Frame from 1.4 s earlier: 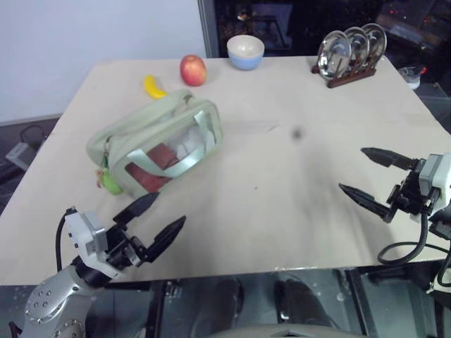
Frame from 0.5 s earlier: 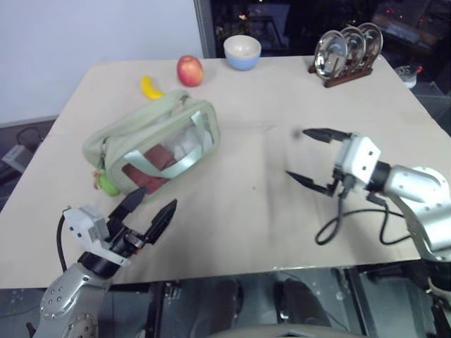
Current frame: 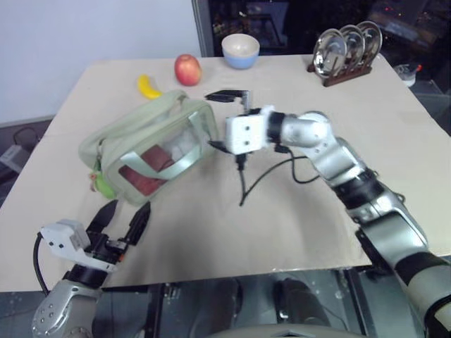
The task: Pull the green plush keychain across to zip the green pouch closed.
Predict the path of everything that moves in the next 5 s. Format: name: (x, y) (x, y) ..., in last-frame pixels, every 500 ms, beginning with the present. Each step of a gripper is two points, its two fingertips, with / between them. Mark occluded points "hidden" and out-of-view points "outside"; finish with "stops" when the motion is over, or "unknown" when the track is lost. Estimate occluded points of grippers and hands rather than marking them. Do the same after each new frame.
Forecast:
green zippered pouch: (148, 146) (172, 138) (196, 130) (228, 125) (250, 125) (252, 125) (252, 125) (252, 125) (252, 125) (250, 120) (243, 112)
green plush keychain: (102, 184) (125, 169) (148, 155) (178, 142) (199, 139) (202, 140) (201, 139) (199, 137) (199, 137) (195, 127) (185, 113)
left gripper: (118, 199)/(150, 201) (124, 193)/(156, 198) (130, 187)/(163, 195) (148, 179)/(177, 192) (176, 178)/(195, 204) (179, 181)/(196, 212) (162, 174)/(184, 198) (160, 150)/(187, 165) (181, 136)/(207, 152) (194, 135)/(204, 142) (189, 123)/(193, 126)
right gripper: (204, 96)/(208, 142) (222, 103)/(224, 132) (240, 109)/(240, 123) (265, 114)/(265, 118) (284, 112)/(284, 118) (282, 106)/(278, 122) (272, 108)/(268, 122) (265, 112)/(264, 117) (265, 113)/(265, 116) (262, 113)/(262, 116) (257, 109)/(257, 114)

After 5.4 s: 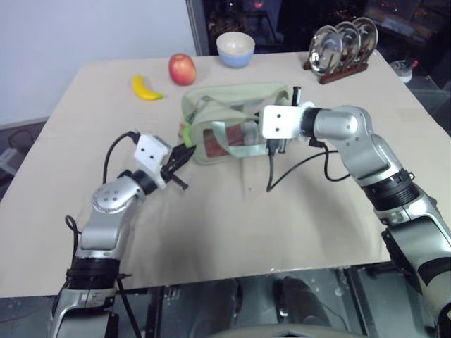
green plush keychain: (187, 134) (192, 145) (195, 147) (195, 130) (196, 113) (206, 107) (211, 107) (215, 107) (218, 105) (221, 104) (225, 107)
left gripper: (192, 142)/(197, 145) (167, 142)/(191, 157) (185, 146)/(206, 164) (187, 124)/(197, 137) (189, 102)/(189, 110) (194, 108)/(201, 122) (190, 131)/(205, 143) (195, 142)/(214, 151) (199, 143)/(212, 147) (202, 144)/(210, 144) (202, 144)/(211, 144)
right gripper: (254, 114)/(254, 118) (260, 112)/(260, 115) (261, 113)/(261, 116) (260, 113)/(260, 117) (259, 114)/(259, 118) (256, 115)/(256, 118) (255, 115)/(255, 118) (249, 113)/(245, 118) (234, 107)/(221, 116) (220, 101)/(197, 115) (225, 107)/(206, 117)

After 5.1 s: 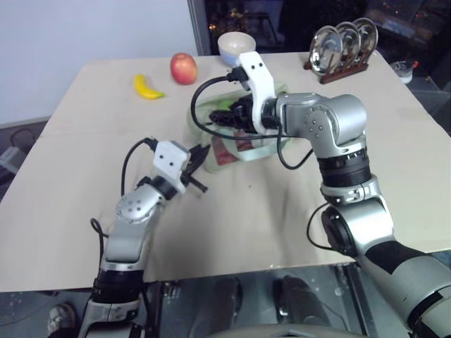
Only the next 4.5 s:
green zippered pouch: (240, 127) (240, 127) (241, 129) (242, 128) (240, 127) (239, 132) (237, 137) (238, 137) (242, 134) (252, 132)
green plush keychain: (225, 108) (224, 106) (229, 76) (240, 63) (290, 69) (300, 96) (298, 128) (297, 142) (296, 142) (304, 144)
left gripper: (202, 144)/(211, 144) (203, 145)/(211, 145) (199, 146)/(208, 146) (196, 146)/(205, 146) (194, 148)/(202, 148) (191, 149)/(200, 149) (189, 149)/(197, 149) (187, 148)/(199, 150) (175, 173)/(202, 187) (145, 173)/(175, 186)
right gripper: (225, 108)/(209, 116) (220, 97)/(223, 103) (229, 59)/(228, 66) (243, 42)/(240, 49) (297, 56)/(294, 62) (305, 88)/(302, 94) (300, 123)/(296, 128) (309, 133)/(298, 138) (337, 139)/(316, 163) (349, 165)/(328, 189)

